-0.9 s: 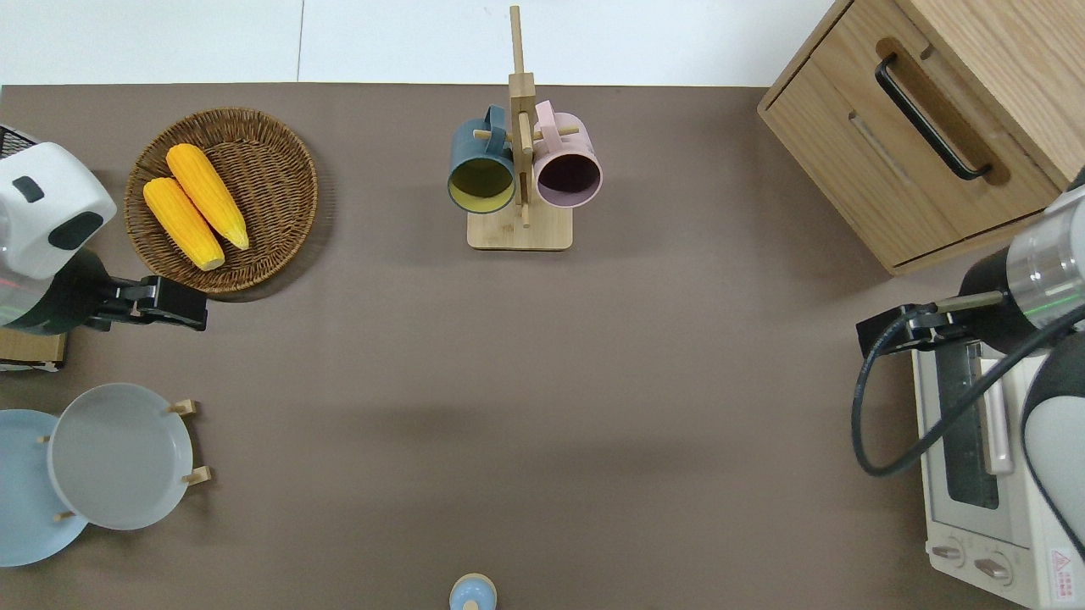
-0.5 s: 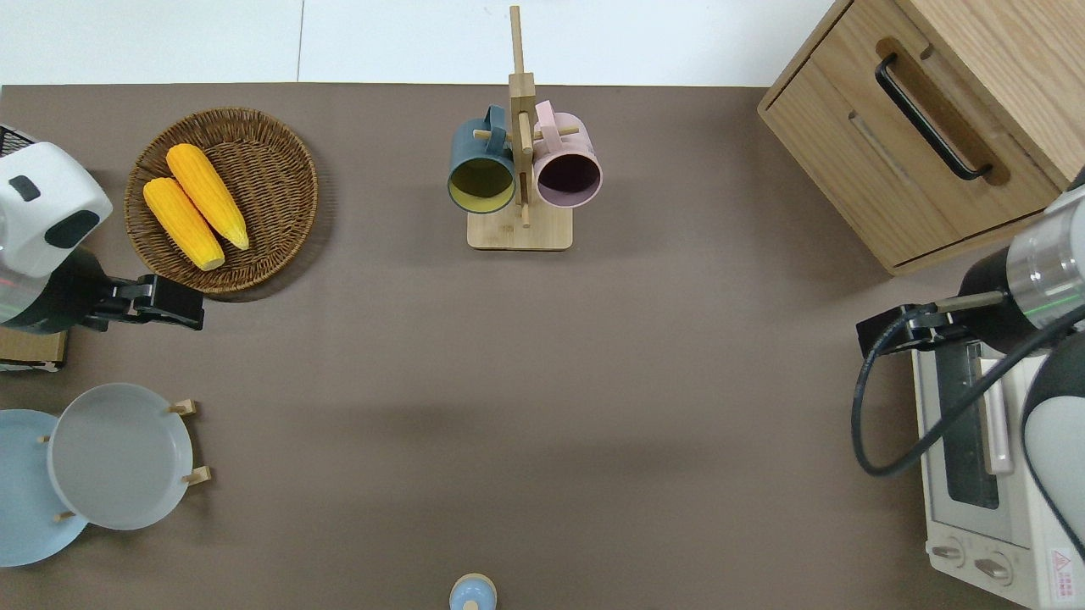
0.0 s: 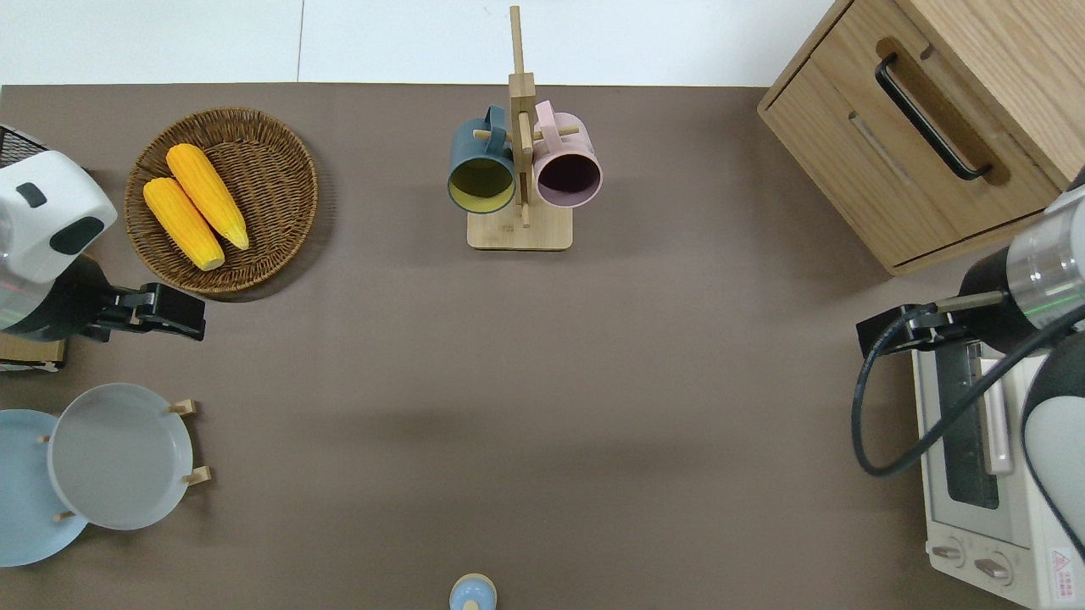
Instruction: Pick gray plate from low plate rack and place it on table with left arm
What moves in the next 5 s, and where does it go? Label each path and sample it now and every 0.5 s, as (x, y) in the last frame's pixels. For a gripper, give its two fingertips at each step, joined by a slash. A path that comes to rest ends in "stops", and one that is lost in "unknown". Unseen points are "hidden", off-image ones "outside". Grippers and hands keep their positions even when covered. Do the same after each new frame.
gray plate: (120, 456) (120, 456) (120, 456) (120, 456) (120, 456) (120, 456) (118, 456) (113, 457) (115, 455) (128, 451) (256, 436)
robot's left gripper: (196, 332)/(108, 335) (198, 369)/(111, 373) (183, 388)/(99, 396) (117, 418)/(29, 432) (97, 438)/(8, 454) (97, 447)/(12, 465) (92, 454)/(46, 465) (76, 456)/(64, 459) (22, 463)/(8, 467) (77, 449)/(64, 451) (223, 426)/(212, 427)

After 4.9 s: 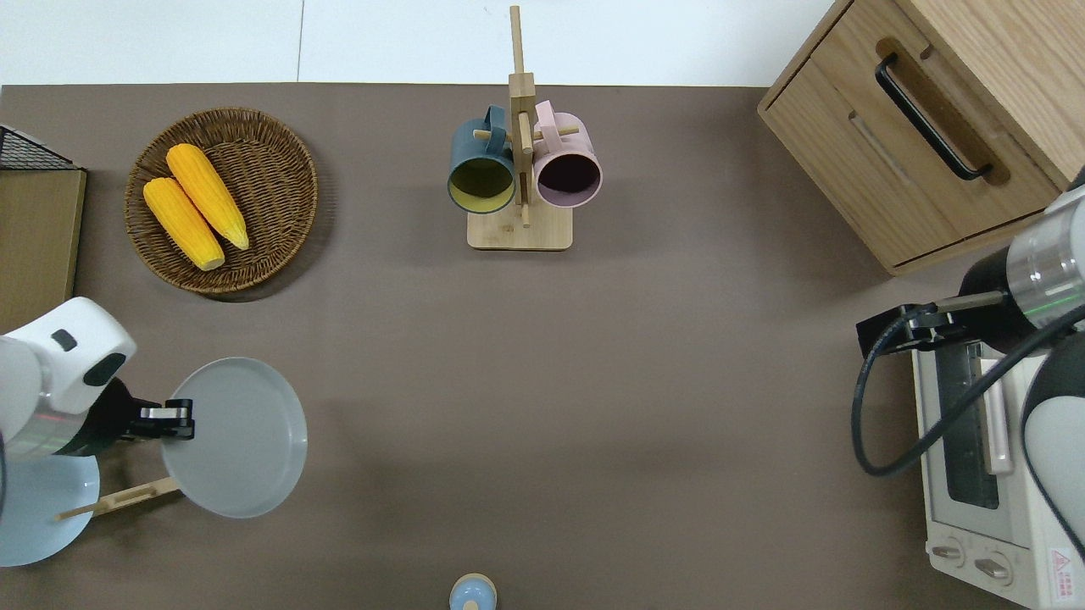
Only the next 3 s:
gray plate: (234, 437) (314, 434) (337, 434) stops
robot's left gripper: (186, 431)/(175, 432) (271, 421)/(261, 421) (298, 425)/(290, 425) (307, 430)/(267, 428) (289, 425)/(235, 423) (240, 404)/(171, 406) (195, 374)/(111, 377)

